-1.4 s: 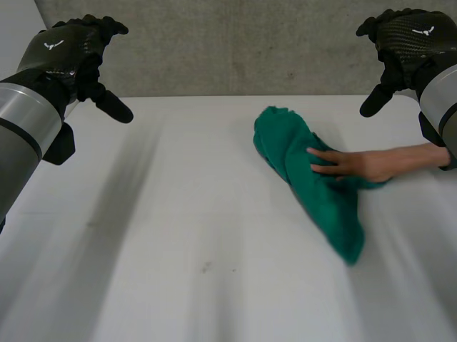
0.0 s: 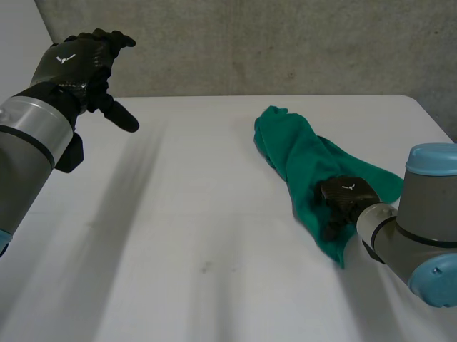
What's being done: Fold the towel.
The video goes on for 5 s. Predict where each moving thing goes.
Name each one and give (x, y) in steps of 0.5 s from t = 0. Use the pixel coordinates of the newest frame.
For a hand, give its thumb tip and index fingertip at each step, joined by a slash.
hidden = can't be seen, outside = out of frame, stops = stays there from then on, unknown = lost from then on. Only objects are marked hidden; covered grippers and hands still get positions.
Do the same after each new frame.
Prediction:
green towel: (320, 178) (319, 165) (290, 213) (255, 198) (233, 120) (227, 72) (230, 112) (234, 152) (236, 176) (236, 176) (238, 182)
left robot hand: (136, 128)/(134, 43) (172, 158)/(175, 92) (222, 173)/(233, 127) (160, 161)/(168, 139) outside outside outside outside (110, 217)/(121, 173) (107, 219)/(121, 179) (106, 212)/(113, 187)
right robot hand: (326, 237)/(317, 201) (304, 152)/(294, 137) (272, 132)/(264, 116) (328, 146)/(318, 134) outside outside outside outside (368, 193)/(360, 182) (367, 197)/(359, 186) (372, 207)/(362, 195)

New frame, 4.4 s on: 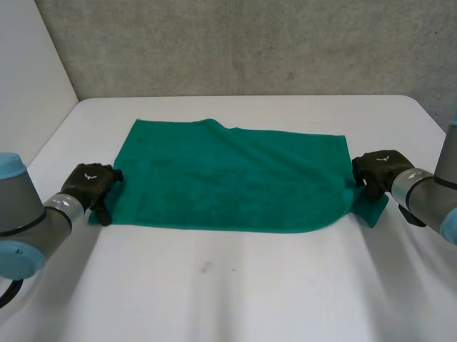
green towel: (236, 176) (237, 176) (242, 206) (248, 205) (251, 193) (251, 190) (251, 190) (253, 189) (253, 188) (253, 187) (277, 190)
left robot hand: (106, 223)/(121, 179) (111, 204)/(118, 178) (83, 246)/(94, 224) (102, 213)/(113, 196) (128, 169)/(138, 133) (128, 166)/(140, 115) (122, 175)/(134, 120) (121, 178)/(133, 122) (120, 183)/(133, 127) (119, 187)/(132, 130) (118, 189)/(131, 131)
right robot hand: (367, 196)/(359, 185) (366, 199)/(358, 187) (395, 241)/(377, 225) (385, 212)/(368, 196) (370, 175)/(358, 141) (369, 180)/(359, 145) (369, 197)/(359, 182) (372, 191)/(362, 165) (357, 191)/(347, 159) (359, 209)/(344, 165) (421, 201)/(411, 182)

